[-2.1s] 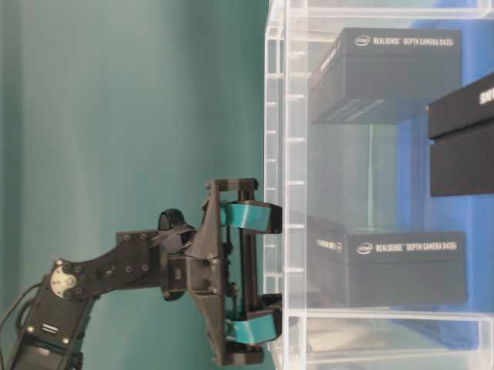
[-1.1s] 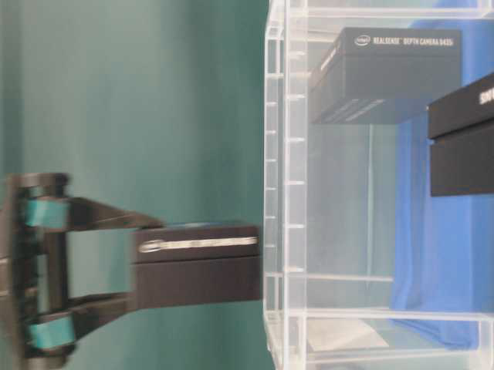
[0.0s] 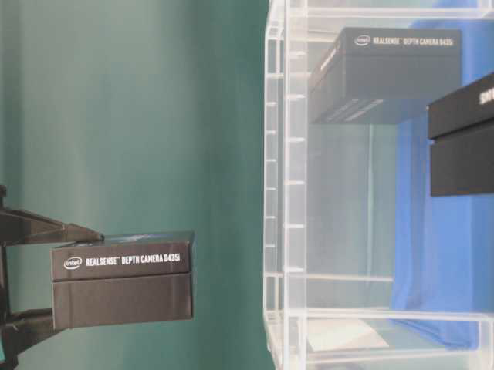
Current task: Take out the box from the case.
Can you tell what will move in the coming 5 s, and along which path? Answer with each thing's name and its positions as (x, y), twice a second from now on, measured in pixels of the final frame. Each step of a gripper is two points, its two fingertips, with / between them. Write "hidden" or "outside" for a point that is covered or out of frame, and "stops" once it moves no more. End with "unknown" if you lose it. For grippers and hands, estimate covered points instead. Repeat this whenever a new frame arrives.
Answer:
black RealSense camera box: (123, 280) (123, 280) (119, 289) (115, 300) (112, 314) (109, 338) (117, 353) (261, 358) (425, 363) (474, 360) (473, 353)
robot's left gripper: (98, 298)/(94, 241) (97, 299)/(94, 241) (97, 299)/(94, 241) (97, 300)/(94, 241) (82, 334)/(78, 258) outside/(31, 305) outside/(25, 326) outside/(136, 324) outside/(388, 359) outside/(492, 368) outside/(484, 344)

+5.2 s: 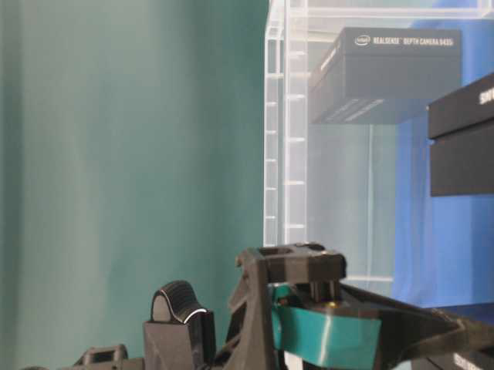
black RealSense camera box: (472, 350) (472, 341) stops
robot's left gripper: outside/(484, 343) outside/(482, 304) outside/(412, 305) outside/(220, 307) outside/(175, 356) outside outside outside outside stops

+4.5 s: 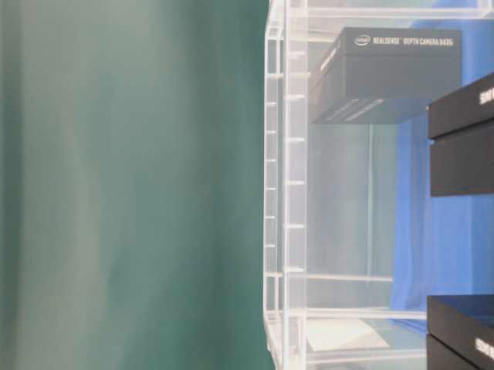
robot's right gripper: outside outside outside (228, 76)/outside (231, 134)/(244, 51) (231, 133)/(244, 50) (231, 131)/(243, 48) (234, 129)/(245, 47) (244, 123)/(254, 41) (270, 125)/(279, 43) (310, 129)/(318, 47)

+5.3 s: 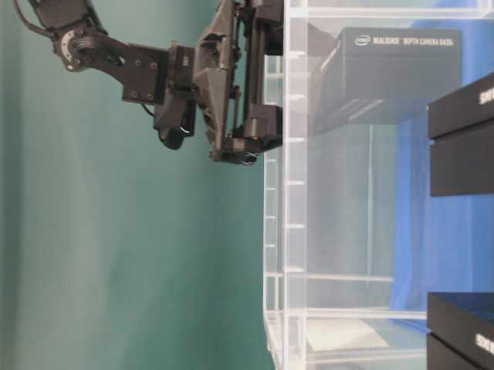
black RealSense camera box: (385, 77) (385, 77) (387, 74) (387, 75) (344, 69) (271, 59) (203, 54) (176, 52) stops
robot's right gripper: (333, 130)/(339, 48) (342, 131)/(347, 50) (340, 116)/(345, 56) (338, 117)/(343, 57) (302, 114)/(304, 53) (223, 100)/(225, 37) (154, 96)/(156, 33) (137, 91)/(138, 28) (136, 91)/(138, 27) (137, 91)/(138, 28) (131, 94)/(133, 27)

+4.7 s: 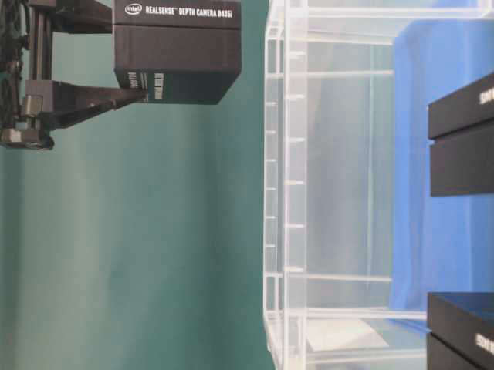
black RealSense camera box: (177, 51) (166, 39) (153, 19) (151, 4) (274, 2) (413, 0) (466, 0) (471, 1) stops
robot's right gripper: (137, 91)/(138, 28) (121, 92)/(124, 19) (95, 46)/outside (87, 10)/outside (206, 6)/outside outside outside outside outside (360, 18)/outside (149, 24)/outside

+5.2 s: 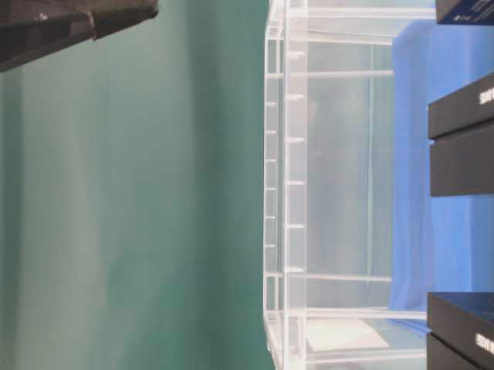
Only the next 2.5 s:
robot's right gripper: (150, 24)/outside outside outside outside outside outside

